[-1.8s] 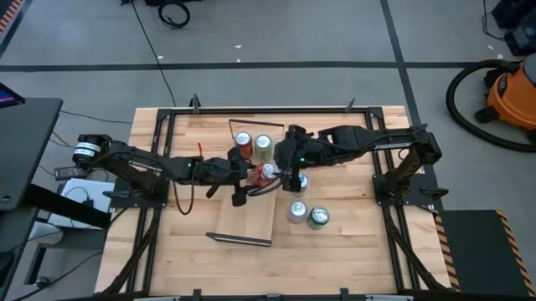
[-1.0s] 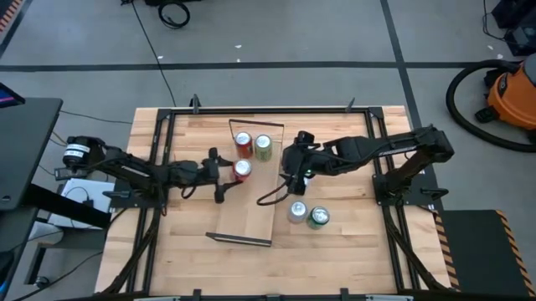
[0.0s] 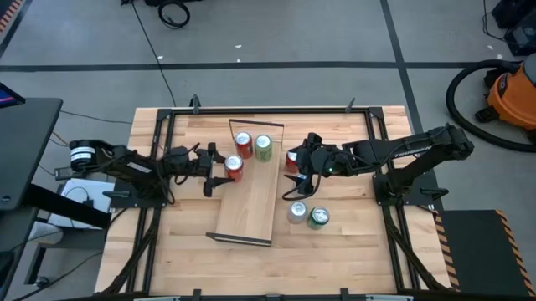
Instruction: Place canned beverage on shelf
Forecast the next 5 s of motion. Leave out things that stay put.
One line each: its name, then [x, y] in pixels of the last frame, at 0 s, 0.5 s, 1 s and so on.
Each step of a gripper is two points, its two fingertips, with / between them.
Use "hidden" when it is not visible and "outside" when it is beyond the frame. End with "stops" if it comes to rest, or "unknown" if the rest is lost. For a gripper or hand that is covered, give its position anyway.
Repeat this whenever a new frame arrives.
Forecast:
robot's left gripper: [235, 163]/[235, 178] [238, 160]/[238, 176] [240, 160]/[241, 175] [240, 157]/[243, 174] [239, 157]/[242, 174] [239, 157]/[242, 174] [233, 154]/[236, 172] [229, 153]/[233, 171] [226, 153]/[231, 171] [225, 152]/[229, 170] [220, 152]/[224, 169]
robot's right gripper: [285, 175]/[290, 152] [284, 175]/[289, 151] [283, 174]/[287, 151] [283, 175]/[287, 152] [283, 176]/[287, 153] [283, 177]/[287, 153] [284, 177]/[288, 153] [290, 166]/[297, 145] [291, 157]/[298, 137] stops

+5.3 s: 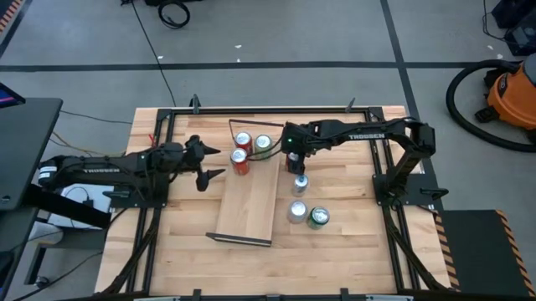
red soda can: [293, 161] [294, 161] [291, 158] [274, 168] [268, 169] [264, 167] [264, 167] [264, 166] [264, 166] hidden [264, 166]
robot's right gripper: [290, 164]/[295, 145] [292, 162]/[297, 147] [287, 162]/[292, 145] [273, 172]/[277, 154] [262, 175]/[264, 157] [262, 173]/[264, 154] [262, 173]/[263, 153] [263, 173]/[263, 153] [261, 172]/[261, 150] [266, 171]/[266, 148] [280, 189]/[278, 166]

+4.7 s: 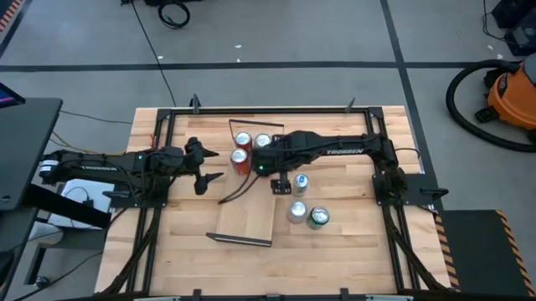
slim silver can with blue tab: [300, 185] [300, 185] hidden hidden hidden hidden [269, 177] [267, 179] stops
robot's left gripper: [219, 155]/[223, 174] [219, 156]/[223, 174] [219, 156]/[223, 174] [221, 160]/[224, 180] [226, 176]/[224, 197] [248, 173]/[249, 195] [263, 172]/[266, 193] [264, 171]/[268, 186] [264, 172]/[267, 185] [263, 173]/[267, 186] [260, 181]/[262, 193]
robot's right gripper: [275, 180]/[275, 157] [286, 188]/[285, 165] [295, 191]/[295, 169] [299, 190]/[299, 173] [297, 183]/[297, 168] [285, 176]/[286, 160] [272, 180]/[273, 164] [268, 181]/[270, 165] [268, 185]/[269, 168] [278, 175]/[280, 152] [287, 176]/[291, 154]

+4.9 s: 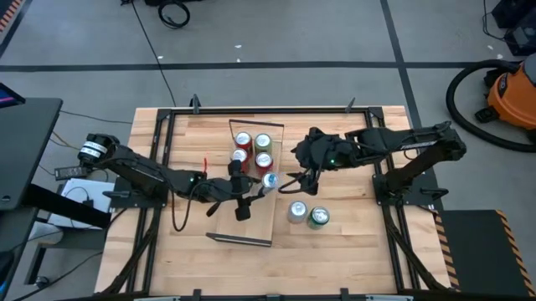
slim silver can with blue tab: [267, 183] [261, 182] [252, 181] [241, 180] [231, 179] [233, 175] [234, 176] stops
robot's left gripper: [261, 180]/[263, 193] [256, 181]/[259, 193] [244, 180]/[246, 192] [235, 176]/[237, 189] [231, 176]/[234, 188] [231, 173]/[234, 184] [234, 176]/[237, 186] [236, 176]/[240, 187] [236, 174]/[241, 189] [235, 175]/[240, 191] [223, 171]/[230, 186]
robot's right gripper: [287, 175]/[291, 152] [285, 183]/[289, 161] [285, 186]/[290, 164] stops

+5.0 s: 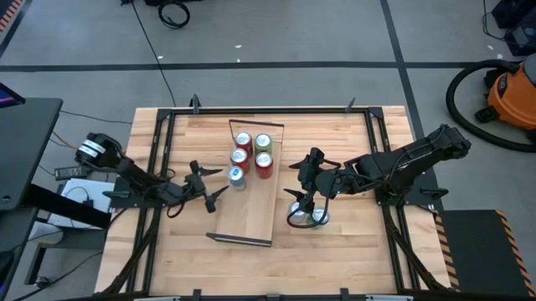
robot's left gripper: [223, 171]/[230, 186] [217, 169]/[225, 185] [210, 167]/[219, 183] [225, 180]/[231, 199] [236, 183]/[240, 202] [240, 183]/[243, 203] [239, 183]/[242, 203] [238, 183]/[241, 203] [236, 182]/[239, 201] [228, 172]/[232, 192] [223, 164]/[228, 184]
robot's right gripper: [284, 189]/[290, 167] [284, 189]/[290, 167] [285, 191]/[290, 168] [287, 196]/[291, 174] [290, 201]/[294, 181] [292, 218]/[293, 197] [296, 220]/[296, 198] [294, 216]/[295, 198] [294, 209]/[294, 191] [271, 205]/[271, 186] [261, 195]/[261, 176]

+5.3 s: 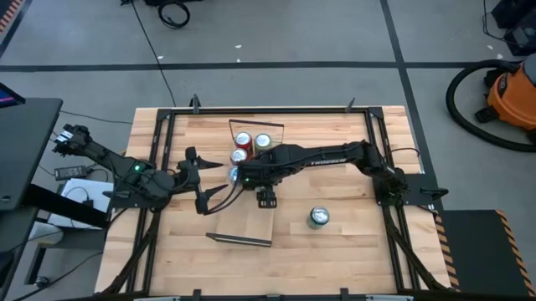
robot's right gripper: [261, 194]/[261, 175] [259, 195]/[259, 176] [261, 190]/[261, 168] [272, 199]/[272, 175] [291, 225]/[292, 201] [309, 218]/[318, 196] [312, 219]/[325, 201] [316, 228]/[328, 211] [314, 227]/[322, 212] [296, 221]/[303, 204] [272, 219]/[275, 200]

